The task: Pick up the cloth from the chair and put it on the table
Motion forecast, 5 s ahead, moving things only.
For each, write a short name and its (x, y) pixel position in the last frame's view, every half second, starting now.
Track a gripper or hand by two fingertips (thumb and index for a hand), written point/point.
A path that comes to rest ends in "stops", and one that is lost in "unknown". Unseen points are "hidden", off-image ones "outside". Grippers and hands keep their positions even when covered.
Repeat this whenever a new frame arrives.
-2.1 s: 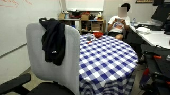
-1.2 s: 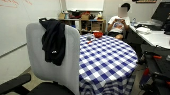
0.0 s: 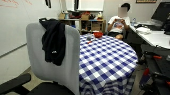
black cloth: (54, 41) (54, 41) (54, 41) (54, 41) (54, 41) (54, 41) (54, 41) (49, 39) (48, 33) (60, 21) (85, 31)
gripper: (74, 10)/(51, 8) (73, 14)/(51, 11) (66, 20)/(46, 13) (60, 30)/(40, 24) (55, 35)/(36, 31) (58, 40)/(42, 37) (56, 42)/(49, 41) (47, 35)/(46, 35) (46, 24)/(45, 23) (62, 10)/(61, 10) (83, 14)/(83, 13)

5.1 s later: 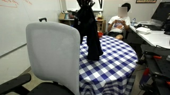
black cloth: (88, 32) (92, 42) (87, 46) (88, 51) (92, 49) (97, 49) (101, 49) (99, 50) (97, 52) (96, 53) (95, 53)
hand on the left: (117, 20)/(120, 21) (117, 20)/(119, 21) (117, 20)/(119, 21) (117, 20)/(119, 21) (117, 20)/(119, 21) (117, 21)/(119, 22) (117, 23)/(119, 24) (119, 21)/(121, 22) (121, 20)/(123, 21) (122, 19)/(124, 19) (122, 19)/(124, 19)
hand on the right: (123, 21)/(121, 22) (122, 21)/(120, 22) (122, 21)/(120, 22) (122, 21)/(120, 22) (123, 21)/(120, 22) (122, 22)/(120, 23) (121, 25)/(119, 26) (121, 25)/(119, 26) (121, 26)/(119, 27) stops
gripper: (85, 15)/(84, 15) (90, 23)/(90, 22) (79, 30)/(78, 30) (78, 37)/(77, 36) (88, 34)/(87, 34) (103, 34)/(103, 33) (105, 34)/(104, 34) (98, 35)/(98, 35) (94, 38)/(94, 38) (95, 42)/(95, 42) (93, 41)/(93, 40)

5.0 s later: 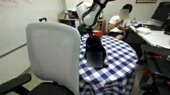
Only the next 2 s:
hand on the left: (122, 19)/(124, 19) (122, 19)/(124, 19) (121, 21)/(122, 22) (119, 24)/(121, 25) (119, 24)/(121, 25)
gripper: (93, 41)/(93, 40) (93, 42)/(93, 40) (92, 40)/(92, 36) (94, 37)/(96, 32) (99, 33)/(102, 29)

